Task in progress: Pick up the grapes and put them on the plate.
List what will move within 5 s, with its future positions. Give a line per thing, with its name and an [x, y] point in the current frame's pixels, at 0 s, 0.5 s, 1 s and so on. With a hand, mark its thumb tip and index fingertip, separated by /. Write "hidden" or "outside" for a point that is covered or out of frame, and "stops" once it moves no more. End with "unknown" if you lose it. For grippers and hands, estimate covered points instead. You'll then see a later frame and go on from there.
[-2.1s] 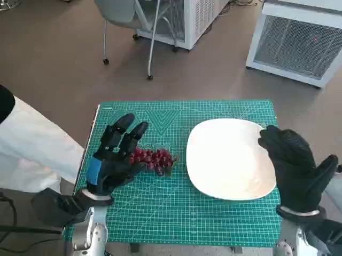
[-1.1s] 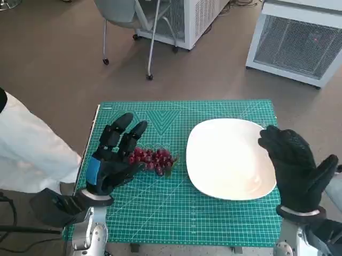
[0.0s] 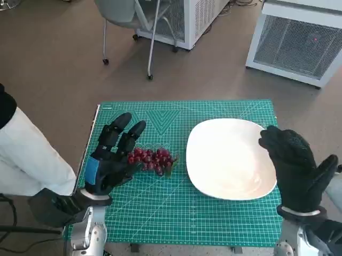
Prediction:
left robot hand: [142, 165]/[144, 122] [144, 166]/[134, 115] [148, 171]/[146, 119] [150, 170]/[152, 125] [152, 169]/[157, 132] [153, 168]/[159, 136] [154, 168]/[160, 137] [156, 167]/[161, 139] [154, 164]/[161, 140] [153, 162]/[161, 140] [153, 162]/[161, 141]

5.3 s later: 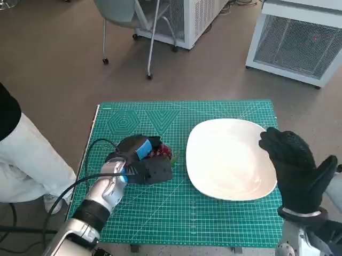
bunch of red grapes: [149, 155] [151, 145] [155, 135] [160, 129] [170, 128] [198, 134] [226, 140] [243, 144] [244, 146] [234, 159] [231, 164]
left robot hand: [153, 161]/[161, 142] [155, 154]/[162, 131] [158, 146]/[165, 119] [161, 139]/[172, 111] [170, 139]/[181, 110] [196, 144]/[211, 116] [223, 150]/[241, 122] [239, 153]/[259, 125] [240, 154]/[260, 126] [244, 159]/[261, 129] [248, 160]/[263, 124]
right robot hand: [334, 157]/[270, 129] [334, 157]/[270, 128] [335, 157]/[270, 128] [335, 157]/[270, 127] [336, 157]/[271, 128] [338, 167]/[278, 131] [341, 177]/[284, 134] [341, 182]/[288, 136] stops

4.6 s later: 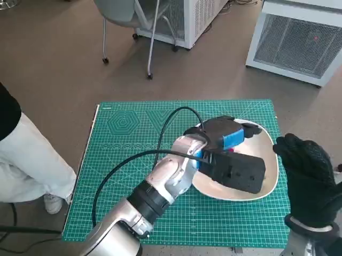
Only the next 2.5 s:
left robot hand: [245, 160]/[261, 130] [248, 159]/[264, 123] [230, 146]/[246, 99] [185, 142]/[184, 94] [161, 150]/[163, 107] [154, 155]/[158, 110]
right robot hand: [341, 182]/[289, 135] [341, 181]/[289, 135] [341, 180]/[289, 134] [341, 172]/[284, 133] [341, 167]/[282, 130] [341, 167]/[282, 131]

